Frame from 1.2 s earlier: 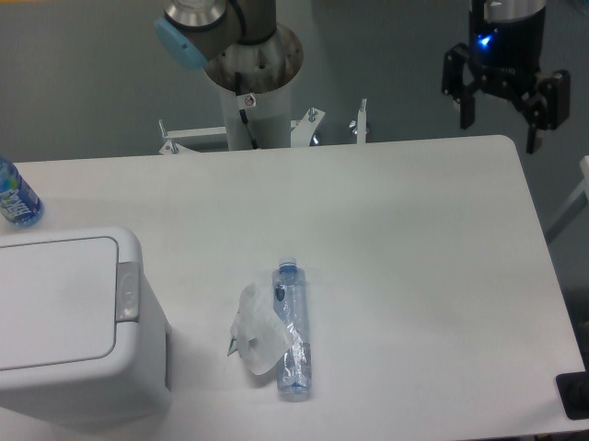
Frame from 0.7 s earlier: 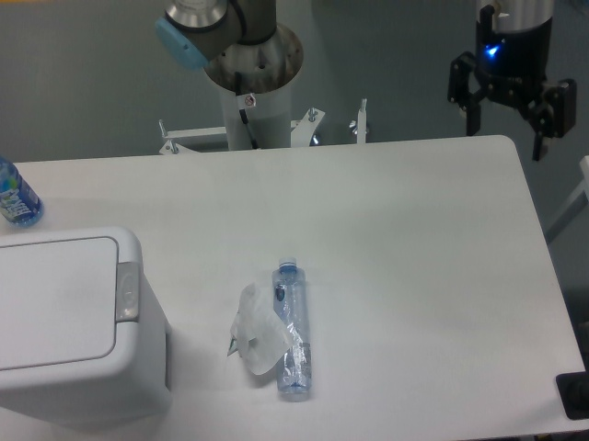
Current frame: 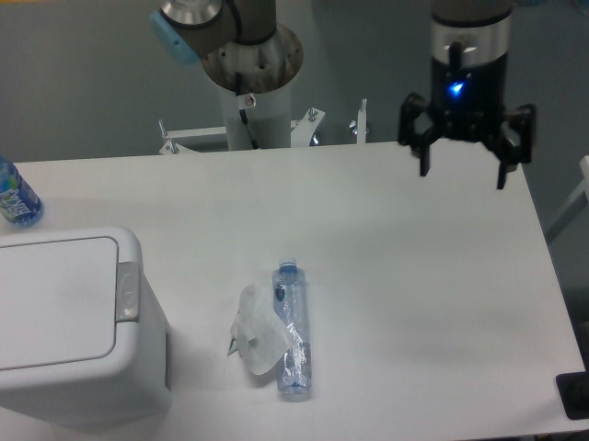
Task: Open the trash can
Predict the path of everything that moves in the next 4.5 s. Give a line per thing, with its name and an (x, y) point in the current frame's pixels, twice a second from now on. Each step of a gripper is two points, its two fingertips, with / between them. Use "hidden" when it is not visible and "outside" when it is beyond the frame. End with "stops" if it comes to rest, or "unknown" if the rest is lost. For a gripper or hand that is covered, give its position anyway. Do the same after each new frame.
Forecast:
gripper: (499, 183)/(428, 172) (415, 229)/(342, 224) (298, 280)/(223, 276) (227, 304)/(153, 292) (204, 310)/(130, 296) (202, 312)/(129, 298) (203, 314)/(131, 300) (203, 314)/(131, 300) (261, 311)/(178, 302) (429, 260)/(343, 263)

